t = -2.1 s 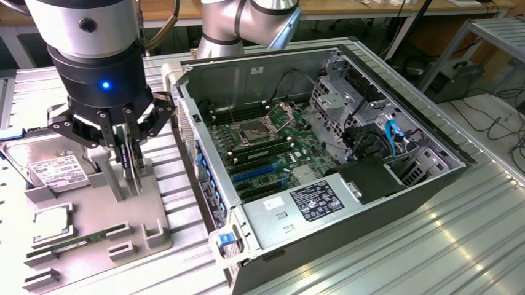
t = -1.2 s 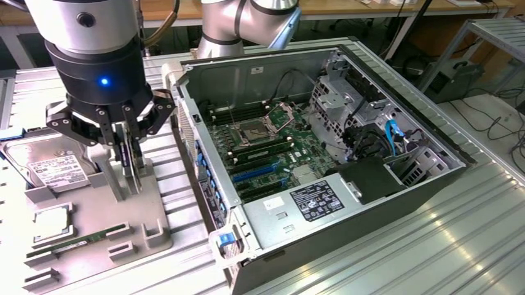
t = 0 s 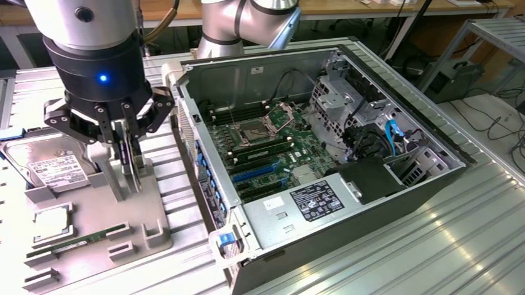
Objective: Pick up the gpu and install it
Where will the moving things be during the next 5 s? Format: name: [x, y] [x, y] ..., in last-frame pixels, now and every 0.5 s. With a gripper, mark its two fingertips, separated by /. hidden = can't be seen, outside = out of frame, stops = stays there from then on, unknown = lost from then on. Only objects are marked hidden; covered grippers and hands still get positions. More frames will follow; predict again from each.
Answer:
graphics card: [127, 145] [127, 143] [126, 141] [125, 139] [125, 138] [124, 135] [122, 131] [121, 127] [120, 125] stops
gripper: [136, 151]/[121, 154] [135, 150]/[121, 153] [135, 148]/[120, 151] [134, 146]/[120, 149] [133, 144]/[119, 147] [132, 139]/[117, 142] [130, 135]/[115, 138] [130, 133]/[114, 135] [129, 131]/[114, 134] stops

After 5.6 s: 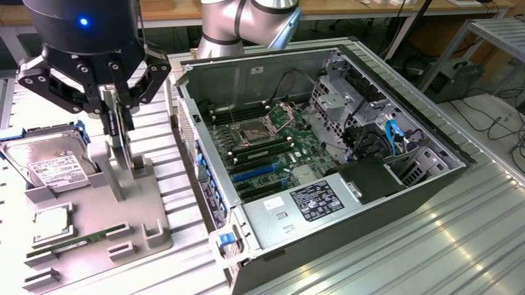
graphics card: [117, 119] [116, 116] [115, 113] [114, 110] [113, 107] [113, 106] [115, 105] [118, 105] [120, 104] [122, 104] [125, 104]
gripper: [128, 126]/[112, 129] [127, 124]/[111, 127] [126, 122]/[110, 125] [125, 119]/[109, 121] [124, 115]/[108, 118] [124, 115]/[108, 118] [125, 115]/[109, 117] [127, 115]/[110, 117] [129, 114]/[112, 117] [132, 114]/[115, 116] [134, 113]/[117, 116]

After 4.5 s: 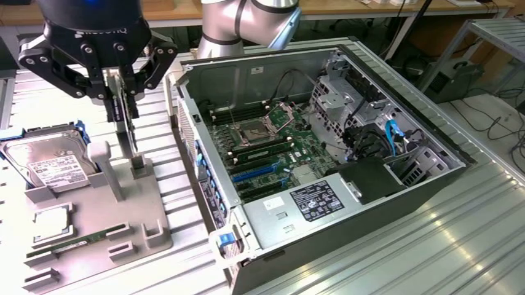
graphics card: [122, 104] [125, 104] [126, 103] [128, 103] [135, 102] [139, 101] [144, 101] [148, 100] [152, 99] [157, 99] [161, 98]
gripper: [132, 114]/[115, 116] [134, 113]/[117, 116] [135, 113]/[119, 116] [137, 113]/[121, 115] [144, 111]/[128, 114] [146, 111]/[131, 114] [152, 110]/[136, 113] [157, 109]/[141, 112] [161, 108]/[146, 111] [166, 108]/[151, 110] [169, 107]/[154, 109]

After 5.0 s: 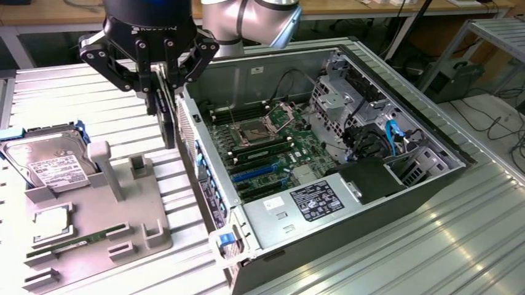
graphics card: [161, 98] [164, 97] [168, 96] [172, 96] [177, 95] [181, 94] [183, 94] [190, 92] [198, 91] [220, 88] [245, 84]
gripper: [169, 107]/[154, 109] [173, 106]/[158, 109] [177, 106]/[162, 108] [180, 105]/[166, 107] [186, 104]/[172, 106] [188, 104]/[174, 106] [190, 103]/[176, 106] [192, 103]/[178, 105] [199, 102]/[185, 104] [222, 98]/[209, 100] [251, 93]/[239, 95]

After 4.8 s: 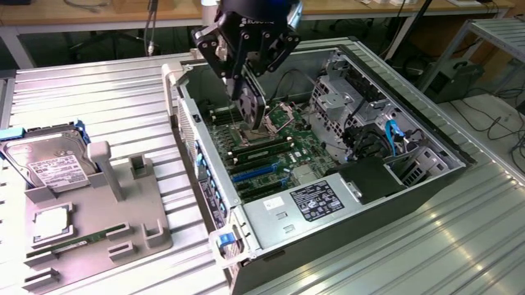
graphics card: [241, 84] [251, 82] [259, 81] [263, 80] [266, 79] [270, 79] [273, 78] [275, 77] [277, 77] [279, 77] [283, 76]
gripper: [243, 94]/[231, 96] [260, 91]/[249, 93] [264, 90]/[253, 92] [269, 90]/[258, 91] [272, 89]/[261, 91] [275, 89]/[264, 90] [277, 88]/[267, 90] [280, 88]/[269, 89] [282, 88]/[271, 89] [284, 87]/[273, 89] [287, 87]/[276, 88]

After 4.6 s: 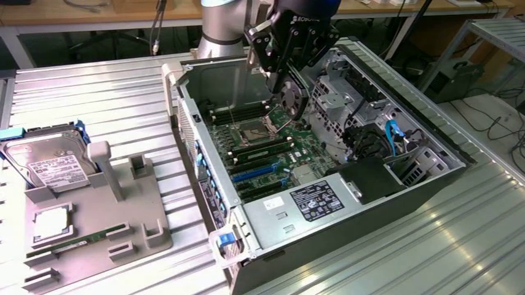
graphics card: [280, 77] [284, 76] [289, 75] [295, 74] [300, 74] stops
gripper: [284, 87]/[274, 89] [287, 87]/[277, 88] [293, 86]/[283, 87] [299, 85]/[289, 87] [303, 86]/[294, 87] stops

